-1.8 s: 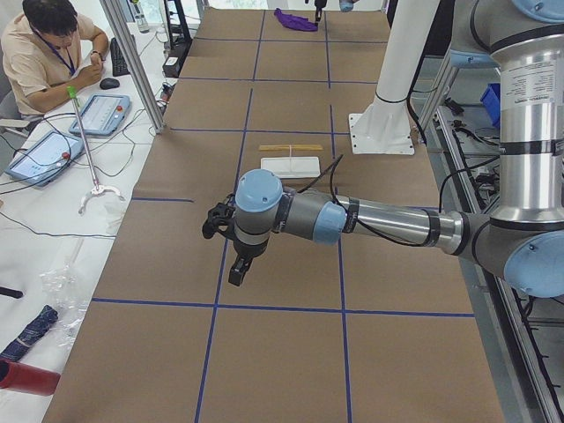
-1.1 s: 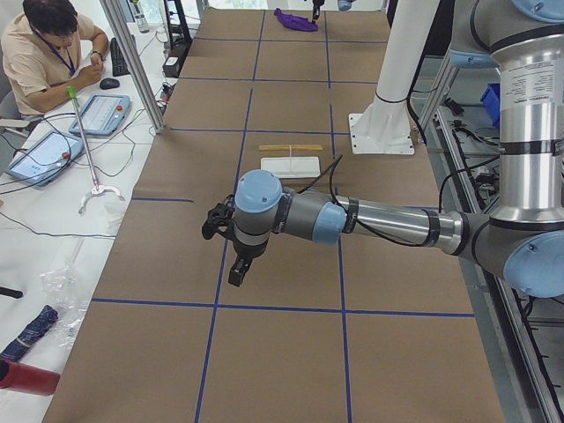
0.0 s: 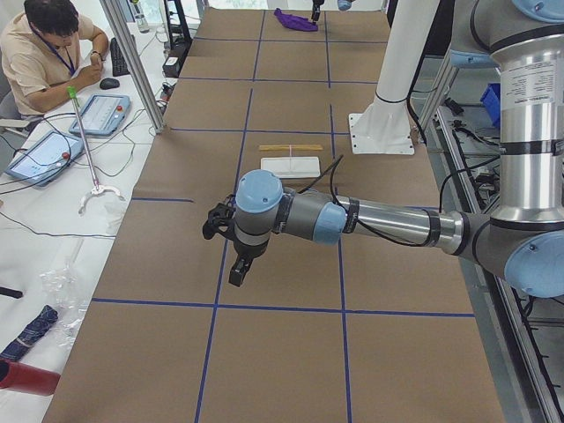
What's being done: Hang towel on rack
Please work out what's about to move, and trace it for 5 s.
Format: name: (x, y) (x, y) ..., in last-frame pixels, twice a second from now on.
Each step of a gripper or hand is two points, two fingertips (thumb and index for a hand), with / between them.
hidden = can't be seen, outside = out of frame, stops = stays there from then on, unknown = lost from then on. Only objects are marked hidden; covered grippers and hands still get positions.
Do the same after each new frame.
purple towel: (295, 21) (295, 21) (295, 21) (295, 21) (294, 21) (293, 22) (290, 24) (282, 31) (265, 44) (257, 59) (262, 73)
hand on the left: (98, 64)/(103, 68) (98, 64)/(103, 68) (98, 64)/(103, 68) (98, 64)/(103, 68) (98, 64)/(103, 68) (98, 64)/(103, 68) (98, 64)/(103, 68) (98, 64)/(103, 68) (98, 64)/(103, 68) (91, 56)/(97, 57) (79, 41)/(84, 38)
robot's left gripper: (239, 281)/(254, 253) (239, 281)/(254, 253) (239, 281)/(254, 253) (239, 282)/(254, 254) (239, 282)/(254, 254) (239, 281)/(254, 253) (230, 273)/(247, 246) (203, 243)/(225, 220) (193, 211)/(213, 188) (211, 173)/(222, 149) (238, 126)/(235, 106)
robot's right gripper: (314, 27)/(313, 21) (314, 29)/(313, 24) (315, 31)/(313, 26) (316, 32)/(314, 27) (317, 32)/(315, 28) (315, 30)/(315, 30) (301, 24)/(301, 24) (283, 18)/(283, 18) (264, 16)/(264, 16) (255, 40)/(254, 39) (260, 53)/(260, 53)

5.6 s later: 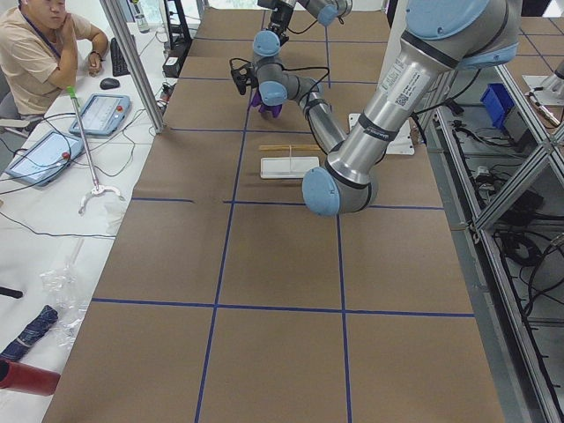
purple towel: (268, 92) (271, 93) (274, 95) (276, 97) (278, 97) (279, 105) (280, 117) (282, 129) (283, 141) (283, 149) (284, 153)
hand on the left: (63, 21)/(69, 13) (73, 33)/(79, 28) (83, 44)/(89, 43) (92, 55)/(99, 58) (95, 60)/(101, 63) stops
robot's left gripper: (262, 103)/(255, 88) (269, 95)/(262, 81) (271, 92)/(265, 79) (274, 92)/(268, 81) (273, 88)/(272, 86) (273, 87)/(273, 87) (276, 91)/(276, 91) (281, 107)/(281, 106) (284, 131)/(284, 131) (285, 149)/(285, 149) (281, 160)/(281, 159)
robot's right gripper: (268, 59)/(267, 59) (271, 61)/(271, 61) (274, 64)/(273, 64) (276, 63)/(276, 63) (277, 62)/(277, 62) (288, 69)/(281, 67) (287, 61)/(275, 56) (273, 48)/(264, 40) (273, 30)/(264, 21) (276, 17)/(268, 8) (280, 12)/(273, 3)

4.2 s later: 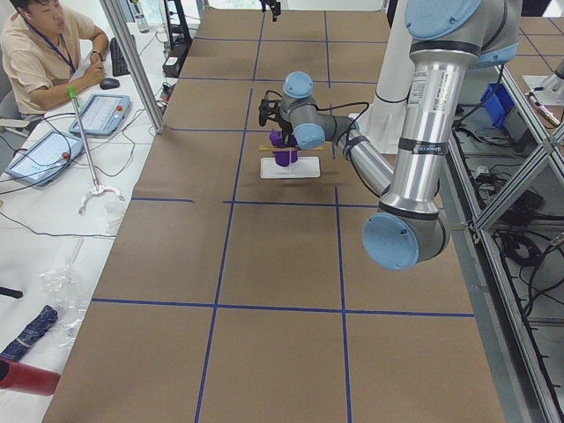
robot's left gripper: (284, 141)/(284, 140) (284, 154)/(284, 154) (279, 164)/(279, 164) (275, 174)/(280, 162) (264, 218)/(276, 197) (268, 264)/(276, 238) (277, 304)/(285, 275) (276, 318)/(283, 286) stops
robot's right gripper: (275, 22)/(265, 14) (278, 14)/(269, 5) (282, 11)/(275, 2) (287, 11)/(282, 2) (291, 6)/outside stops

